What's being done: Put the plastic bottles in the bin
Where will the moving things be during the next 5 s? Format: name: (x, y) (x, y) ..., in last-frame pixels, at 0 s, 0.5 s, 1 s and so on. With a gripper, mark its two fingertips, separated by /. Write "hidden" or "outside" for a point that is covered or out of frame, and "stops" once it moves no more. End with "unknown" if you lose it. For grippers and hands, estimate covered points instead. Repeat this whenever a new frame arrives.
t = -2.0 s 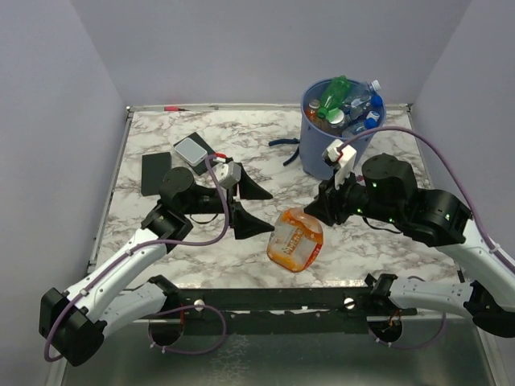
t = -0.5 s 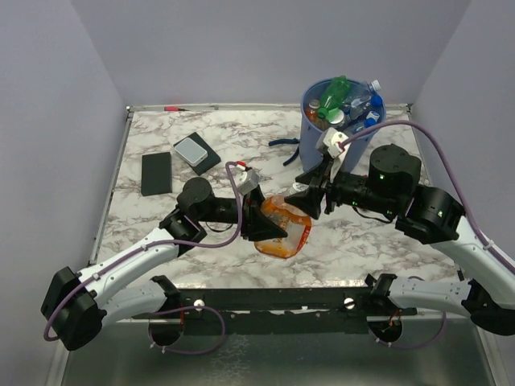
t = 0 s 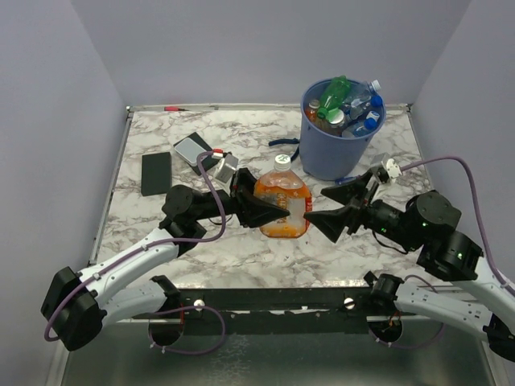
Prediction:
large orange-labelled plastic bottle: (282, 201) (292, 193) (327, 145) (367, 89) (362, 95) (358, 110) (355, 110) (355, 109) (351, 100) (347, 92) (350, 99)
robot's left gripper: (290, 200)/(289, 210) (291, 199)/(291, 211) (242, 159)/(262, 177) (199, 168)/(231, 170) (205, 169)/(236, 172) (209, 171)/(239, 174) stops
robot's right gripper: (304, 212)/(319, 190) (285, 193)/(291, 186) (364, 120)/(375, 119) (373, 89)/(384, 93) (370, 90)/(380, 95) (365, 94)/(381, 103) (362, 100)/(382, 112) (368, 102)/(384, 112) (365, 105)/(373, 110) (365, 92)/(372, 97) (365, 100)/(372, 105)

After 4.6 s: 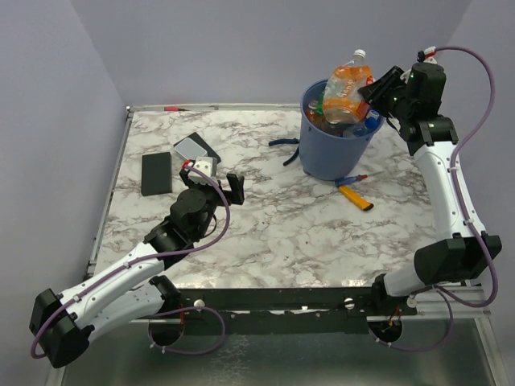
large orange-labelled plastic bottle: (347, 91) (350, 100) (353, 107) (354, 108) (355, 109) (355, 107) (354, 105) (353, 110) stops
robot's right gripper: (362, 91)/(369, 96) (366, 101)/(373, 106) (358, 98)/(374, 111) (368, 90)/(387, 103) (379, 114)/(391, 123) (367, 116)/(376, 122) (363, 113)/(373, 121) (381, 117)/(395, 127) (375, 160)/(386, 172) (368, 146)/(378, 158) (380, 144)/(389, 158)

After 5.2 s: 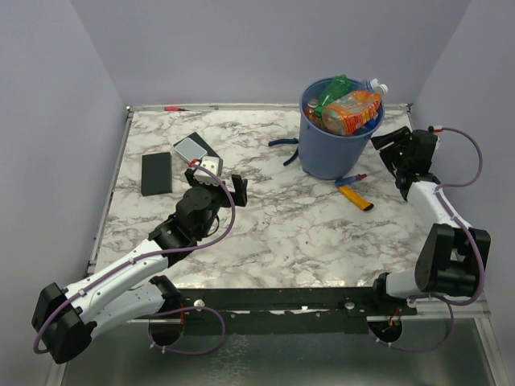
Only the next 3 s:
robot's left gripper: (216, 175)/(246, 179) (216, 174)/(245, 179) (206, 173)/(237, 174) (199, 182)/(229, 179) (167, 189)/(195, 179) (157, 194)/(184, 187) (163, 185)/(189, 182)
robot's right gripper: (374, 139)/(381, 152) (364, 134)/(370, 146) (390, 133)/(404, 153) (381, 151)/(400, 168) (381, 176)/(407, 190) (374, 190)/(400, 200) (375, 180)/(401, 190)

